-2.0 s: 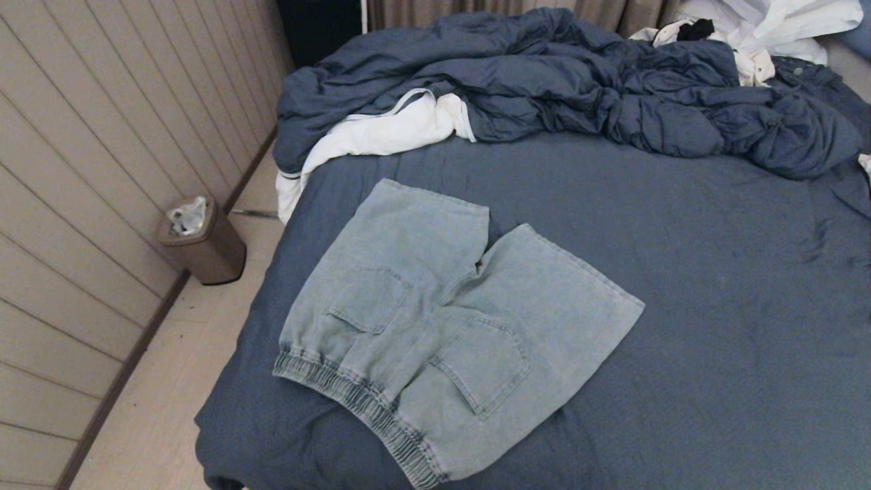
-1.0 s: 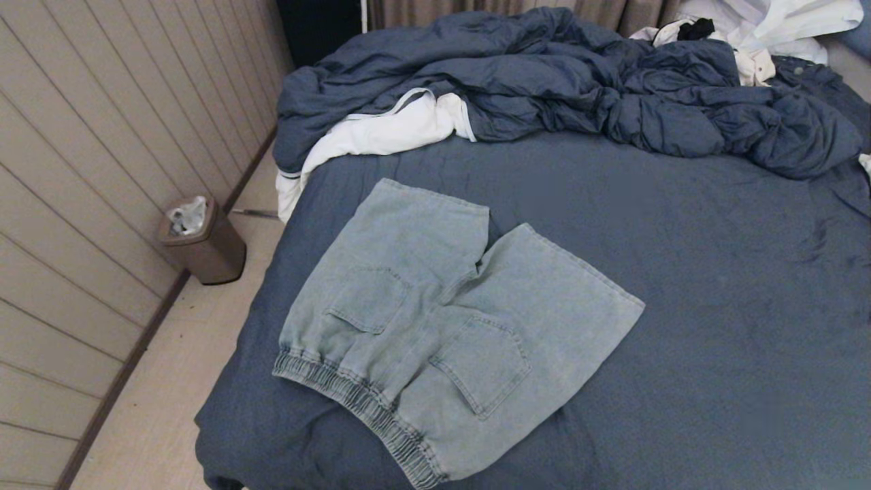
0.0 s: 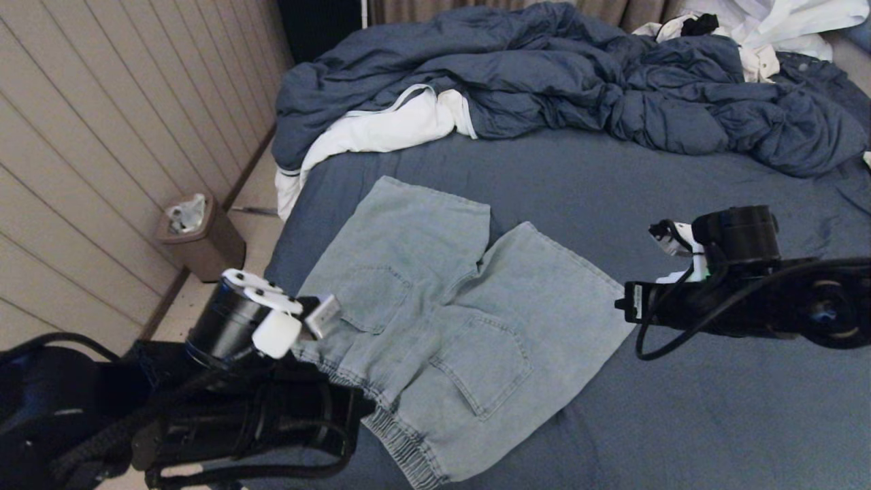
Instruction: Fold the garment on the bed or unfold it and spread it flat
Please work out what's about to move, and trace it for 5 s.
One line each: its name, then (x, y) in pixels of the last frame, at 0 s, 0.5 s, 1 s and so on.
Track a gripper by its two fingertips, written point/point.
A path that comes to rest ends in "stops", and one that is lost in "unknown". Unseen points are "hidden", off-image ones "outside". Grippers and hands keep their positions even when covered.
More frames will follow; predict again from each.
robot's left gripper: (371, 407)/(373, 407) outside outside outside (441, 460)/outside (423, 432)/(476, 470) (427, 455)/outside (446, 457)/(471, 478) (457, 454)/(458, 455) stops
robot's right gripper: (618, 309)/(620, 309) (628, 308)/(629, 308) (648, 311)/(649, 312) (652, 312)/(653, 312) (658, 311)/(660, 311) (662, 309)/(663, 310) (663, 308)/(664, 309) (658, 309)/(660, 309) (642, 301)/(644, 301) (636, 302)/(640, 303) (620, 299)/(650, 308)

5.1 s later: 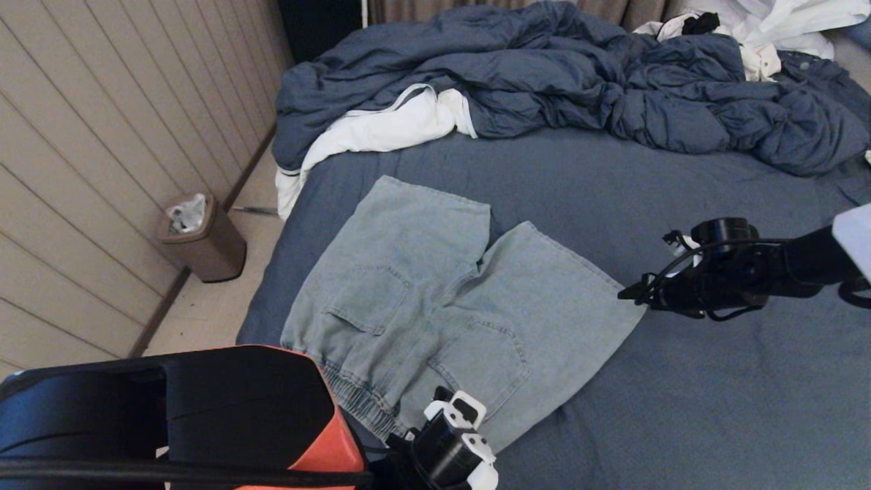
light blue denim shorts: (448, 324) (448, 324) (449, 323) (458, 320) (468, 313) (482, 302) (487, 297) (482, 292) (467, 293) (443, 298) (423, 303)
robot's left gripper: (455, 457)/(456, 458) (453, 460)/(454, 461) (464, 465)/(465, 466) (471, 450)/(472, 451) (487, 457)/(488, 458) (484, 433)/(486, 434) (509, 478)/(511, 479) (484, 443)/(486, 444) (404, 358)/(406, 359) (366, 337)/(368, 338) (340, 357)/(342, 357)
robot's right gripper: (619, 300)/(651, 309) (615, 311)/(642, 318) (631, 311)/(633, 311) (658, 289)/(660, 290) (684, 243)/(686, 243) (706, 208)/(708, 209) (739, 200)/(741, 200) (726, 165)/(729, 166) (593, 150)/(595, 151) (521, 166)/(523, 166) (497, 171)/(500, 171)

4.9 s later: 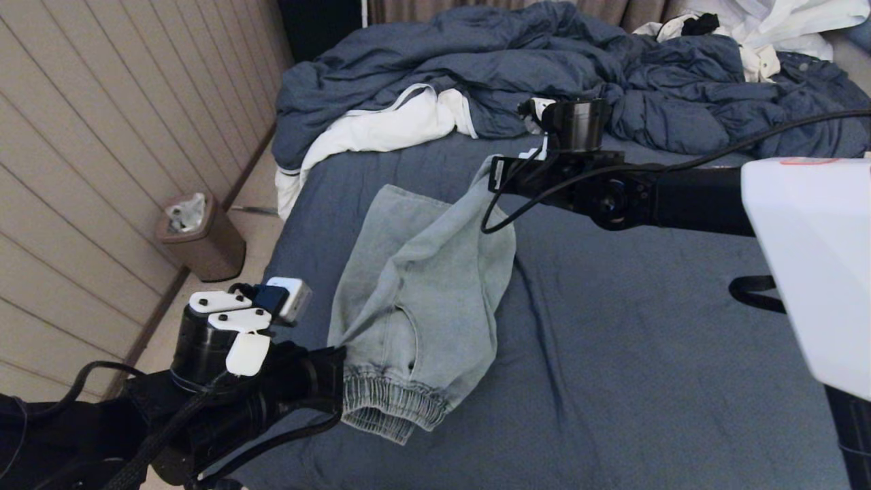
robot's left gripper: (342, 353)/(344, 353) (345, 367)/(346, 367) (333, 353)/(354, 356) (287, 347)/(334, 351) (325, 352)/(384, 369) (325, 353)/(388, 371) (304, 327)/(366, 335) (323, 342)/(335, 342) (323, 343)/(324, 343) (322, 347)/(323, 346) (349, 348)/(350, 347)
robot's right gripper: (498, 170)/(500, 170) (491, 176)/(493, 176) (487, 181)/(489, 181) (484, 187)/(486, 187) (471, 204)/(476, 204) (461, 201)/(493, 199) (479, 211)/(513, 213) (488, 279)/(490, 279) (466, 305)/(467, 304) (446, 325)/(448, 325) (495, 285)/(496, 285)

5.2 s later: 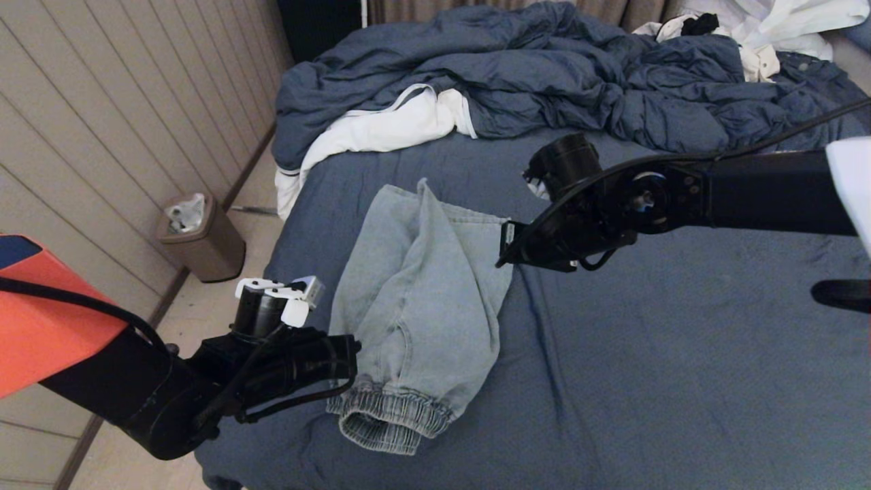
robot's left gripper: (359, 347)/(360, 347) (347, 355)/(377, 354) (337, 371)/(382, 372) (349, 385)/(381, 387) (361, 378)/(363, 378) (338, 357)/(340, 357) (345, 374)/(357, 376) (345, 371)/(385, 380) (334, 363)/(385, 374) (337, 375)/(394, 391) (336, 390)/(394, 411)

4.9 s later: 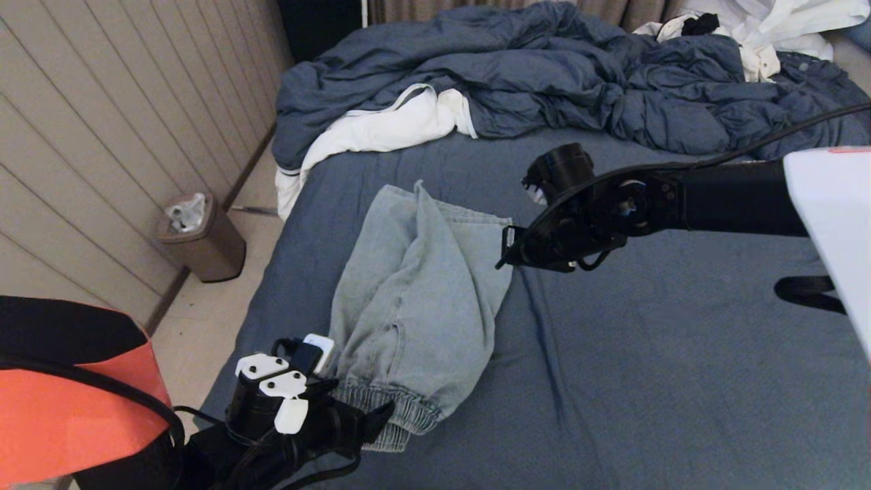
light blue denim shorts: (415, 312) (415, 312) (414, 310) (413, 306) (408, 294) stops
robot's left gripper: (337, 387)/(394, 407) (345, 392)/(393, 409) (364, 392)/(367, 393) (355, 371)/(359, 372) (311, 334)/(315, 334) (319, 348)/(322, 348) (315, 352)/(326, 354) (293, 336)/(332, 340) (283, 327)/(335, 334) (319, 346)/(346, 354) (364, 373)/(365, 373)

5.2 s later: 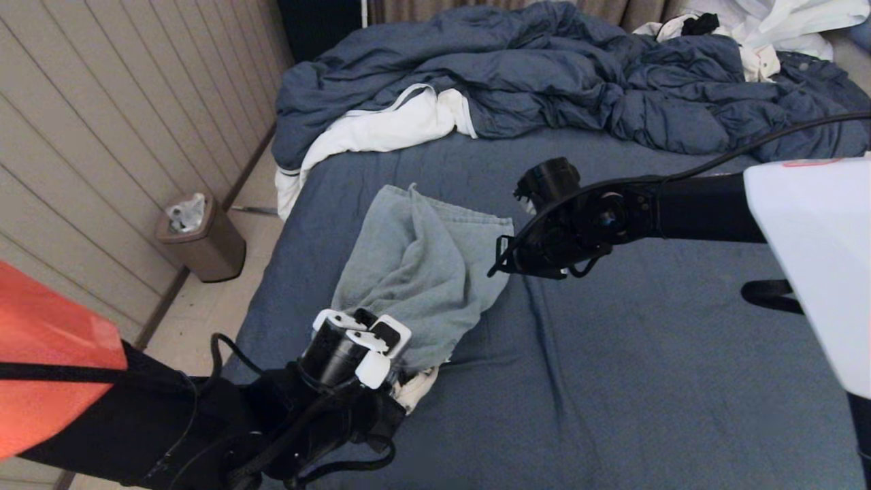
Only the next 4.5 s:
light blue denim shorts: (406, 297) (403, 297) (402, 296) (400, 296) (400, 297) (395, 306) (390, 315) (376, 315) (363, 309) (351, 304)
robot's left gripper: (386, 386)/(388, 388) (382, 387)/(416, 419) (373, 371)/(417, 410) (367, 366)/(412, 404) (371, 375)/(407, 408) (371, 387)/(391, 405) (340, 416)/(359, 440) (311, 400)/(329, 418) (261, 377)/(280, 392) (231, 366)/(252, 379)

